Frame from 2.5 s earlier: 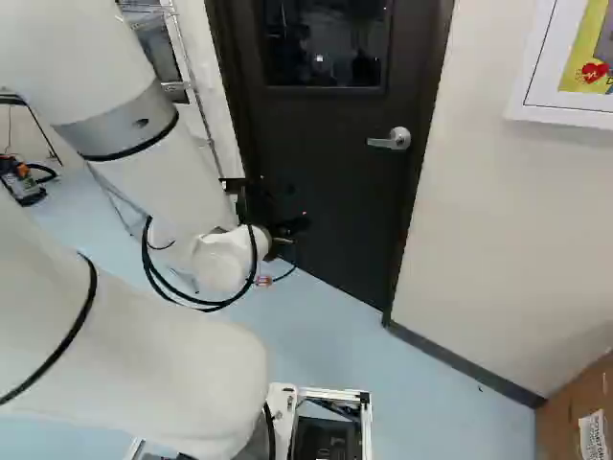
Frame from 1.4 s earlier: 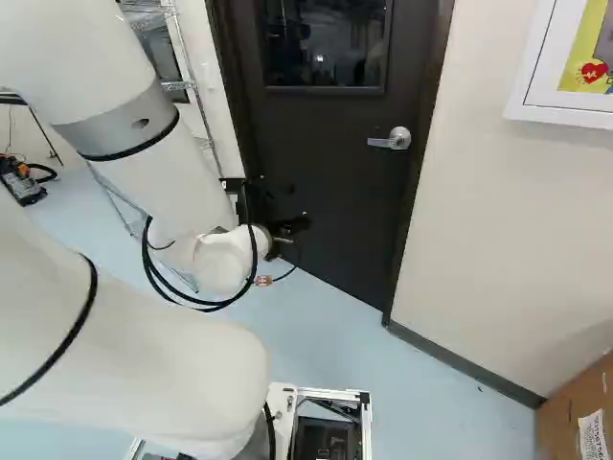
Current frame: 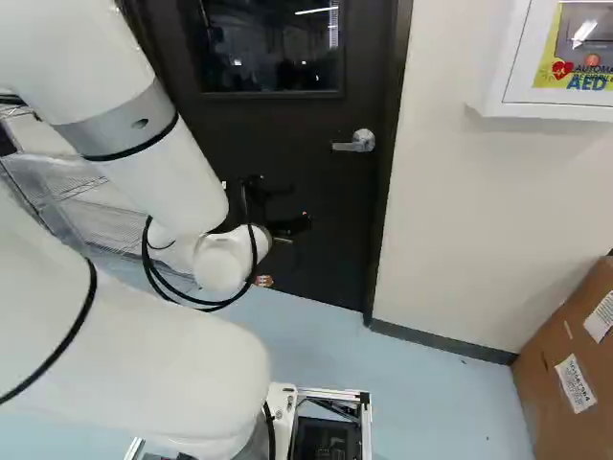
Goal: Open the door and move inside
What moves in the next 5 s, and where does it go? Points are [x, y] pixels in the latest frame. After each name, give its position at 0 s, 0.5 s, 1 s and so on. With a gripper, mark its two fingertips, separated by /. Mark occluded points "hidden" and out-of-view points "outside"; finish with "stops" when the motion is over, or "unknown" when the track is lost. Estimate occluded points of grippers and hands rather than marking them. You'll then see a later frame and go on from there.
dark door with window and lever handle: [283, 136] [259, 138] stops
black robot gripper: [302, 217]/[308, 220] [302, 217]/[308, 220] [301, 216]/[308, 220] [301, 209]/[308, 213] [302, 196]/[309, 199] [303, 180]/[310, 184] [304, 165]/[311, 169] [306, 152]/[313, 156] [310, 144]/[316, 148] [315, 141]/[322, 145] [324, 139]/[330, 143]

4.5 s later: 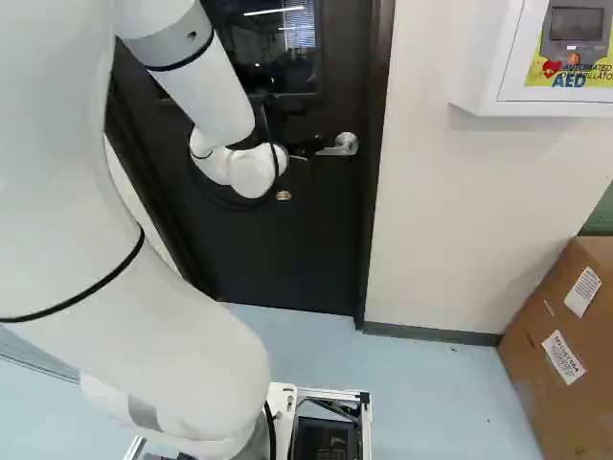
black robot gripper: [315, 141]/[322, 145] [324, 139]/[330, 143] [326, 139]/[332, 143] [326, 147]/[332, 150] [327, 157]/[334, 161] [329, 167]/[335, 171] [329, 174]/[336, 178] [329, 178]/[335, 181] [329, 176]/[335, 179] [329, 172]/[335, 174] [330, 167]/[336, 170]

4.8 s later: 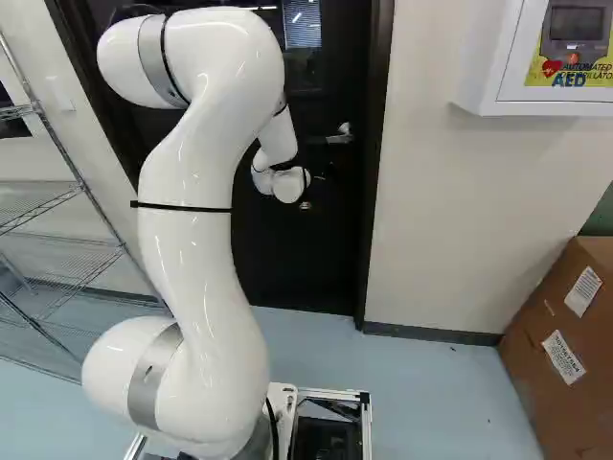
black robot gripper: [329, 169]/[335, 172] [330, 166]/[336, 169] [331, 163]/[337, 166] [331, 160]/[336, 163] [329, 159]/[335, 162] [328, 161]/[334, 164] [327, 163]/[333, 166] [325, 166]/[331, 169] [321, 170]/[327, 173] [317, 174]/[324, 177] [315, 179]/[322, 183]

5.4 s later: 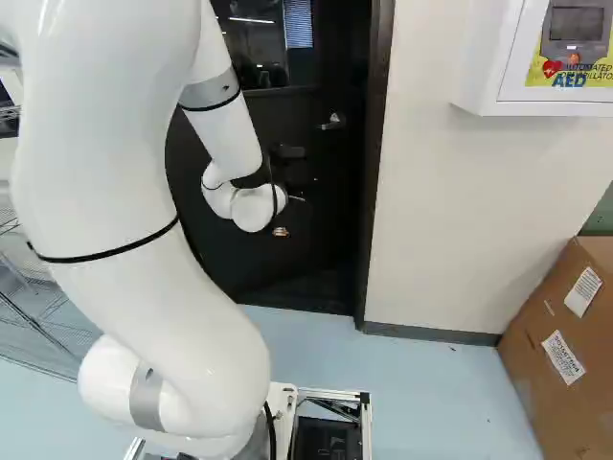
dark door with window and lever handle: [250, 127] [250, 127] [250, 127] [242, 131] [229, 137] [215, 143] [201, 151] [178, 163] [169, 167] [164, 169] [159, 172]

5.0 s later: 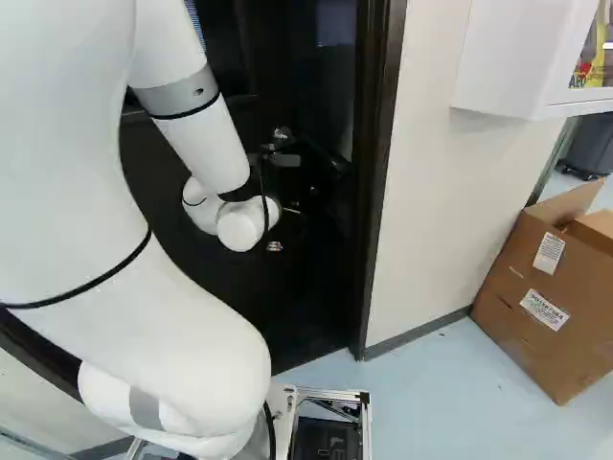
dark door with window and lever handle: [159, 172] [159, 172] [159, 172] [159, 172] [158, 172] [157, 172] [154, 171] [150, 169] [145, 168] [140, 168] [134, 168]
black robot gripper: [310, 192]/[317, 195] [309, 188]/[316, 191] [308, 183]/[315, 187] [307, 179]/[314, 183] [301, 177]/[307, 180] [294, 174]/[300, 178] [285, 172]/[292, 175] [277, 170]/[283, 173] [270, 170]/[277, 172] [263, 170]/[269, 172] [254, 170]/[261, 172]

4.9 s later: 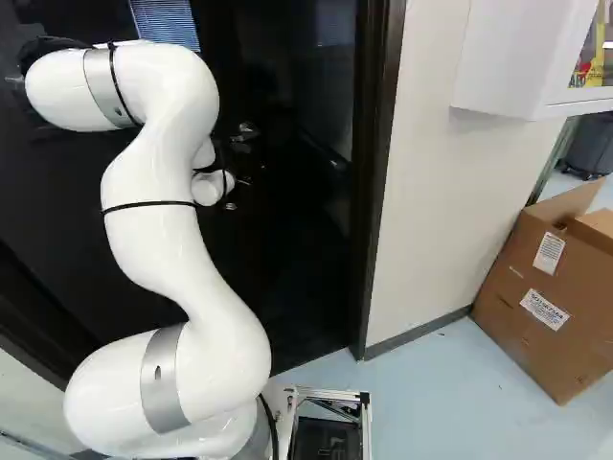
dark door with window and lever handle: [135, 168] [128, 168] [119, 168] [111, 168] [103, 169] [95, 172] [85, 173] [76, 176] [70, 179] [65, 181] [59, 184]
black robot gripper: [256, 170]/[262, 172] [246, 168]/[252, 171] [235, 167]/[242, 170] [223, 167]/[230, 170] [210, 168]/[217, 171] [195, 171]/[202, 173] [183, 172]/[190, 175] [170, 172]/[177, 174] [166, 172]/[173, 175] [162, 172]/[168, 175] [157, 172]/[164, 175]

